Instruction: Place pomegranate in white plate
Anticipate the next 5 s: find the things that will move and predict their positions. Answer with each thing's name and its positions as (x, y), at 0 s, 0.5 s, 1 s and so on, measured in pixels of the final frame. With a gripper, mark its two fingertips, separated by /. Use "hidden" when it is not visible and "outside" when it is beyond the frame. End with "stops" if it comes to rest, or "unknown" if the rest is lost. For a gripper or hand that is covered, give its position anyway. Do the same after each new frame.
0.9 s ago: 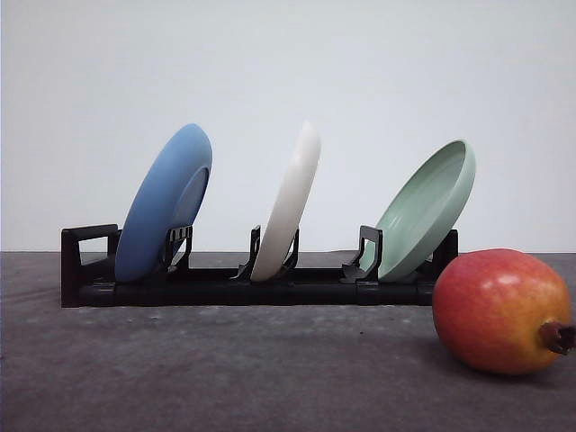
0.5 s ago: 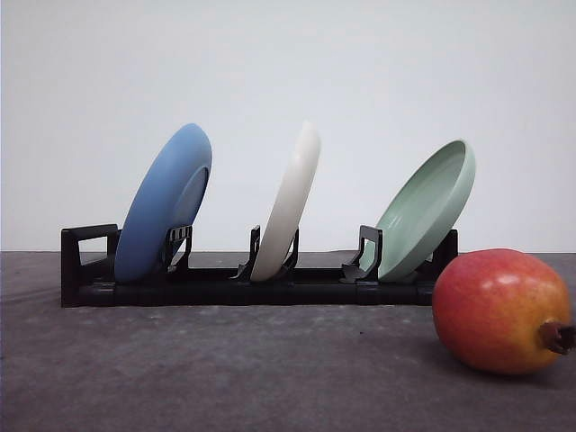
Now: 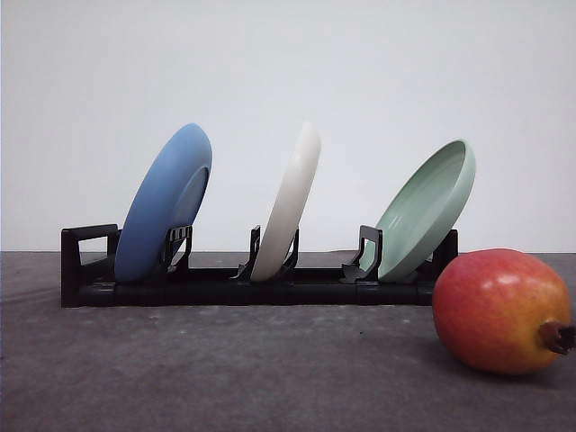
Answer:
white plate: (287, 202) (287, 202) (287, 202) (287, 201) (287, 201) (277, 182) (233, 92) (205, 86) (200, 205) (195, 325) (178, 359)
robot's left gripper: outside (112, 19)/outside (249, 83)/(291, 32) (304, 161)/(354, 133) (329, 156)/(329, 156) (327, 145)/(327, 145) outside outside (248, 143)/(248, 143) (312, 388)/(312, 388) (288, 292)/(364, 339)

